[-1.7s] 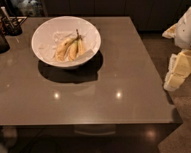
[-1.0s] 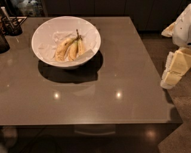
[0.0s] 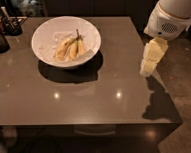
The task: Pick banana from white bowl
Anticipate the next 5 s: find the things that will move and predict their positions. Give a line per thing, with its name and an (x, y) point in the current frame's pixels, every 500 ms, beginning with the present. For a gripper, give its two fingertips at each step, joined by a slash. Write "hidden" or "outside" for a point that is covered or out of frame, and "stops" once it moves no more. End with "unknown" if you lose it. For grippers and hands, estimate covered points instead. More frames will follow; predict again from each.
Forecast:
robot gripper: (144, 75)/(144, 32) (133, 69)/(138, 30) (121, 63)/(131, 28) (113, 59)/(127, 27) (107, 55)/(129, 30) (96, 47)/(126, 29) (83, 39)/(118, 26) (69, 32)/(106, 22) (58, 33)/(95, 25) (61, 34)/(96, 28) (64, 36)/(97, 30)

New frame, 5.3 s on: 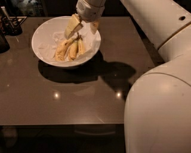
robot gripper: (67, 38)/(94, 33) (69, 40)/(91, 36) (73, 41)/(91, 38) (76, 42)/(91, 40) (77, 44)/(89, 43) (78, 46)/(88, 45) (77, 49)/(87, 49) (77, 52)/(86, 50) (76, 53)/(85, 51) (76, 53)/(84, 51) (76, 53)/(84, 52)

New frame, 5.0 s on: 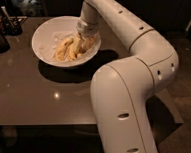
yellow banana: (81, 48) (81, 48) (81, 48) (81, 48) (80, 47) (80, 47) (79, 46) (79, 46) (78, 44) (77, 41) (75, 40)
robot gripper: (76, 53)/(84, 52) (76, 53)/(83, 52) (76, 53)/(83, 52) (76, 52)/(83, 50) (76, 48)/(83, 46) (76, 44)/(84, 42) (76, 42)/(83, 40) (75, 40)/(83, 38) (74, 37)/(82, 36) (73, 31)/(80, 30) (72, 29)/(78, 28)

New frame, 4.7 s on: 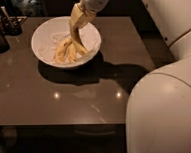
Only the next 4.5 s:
yellow banana: (76, 39) (74, 40) (72, 41) (69, 41) (70, 42) (74, 43) (80, 48) (83, 53) (83, 55) (84, 57)
robot gripper: (73, 29)/(80, 28) (71, 29)/(78, 28) (68, 29)/(75, 28) (64, 28)/(72, 28) (65, 28)/(73, 27) (70, 28)/(78, 27) (76, 32)/(85, 31) (79, 36)/(87, 36) (79, 39)/(88, 39) (80, 42)/(88, 41)

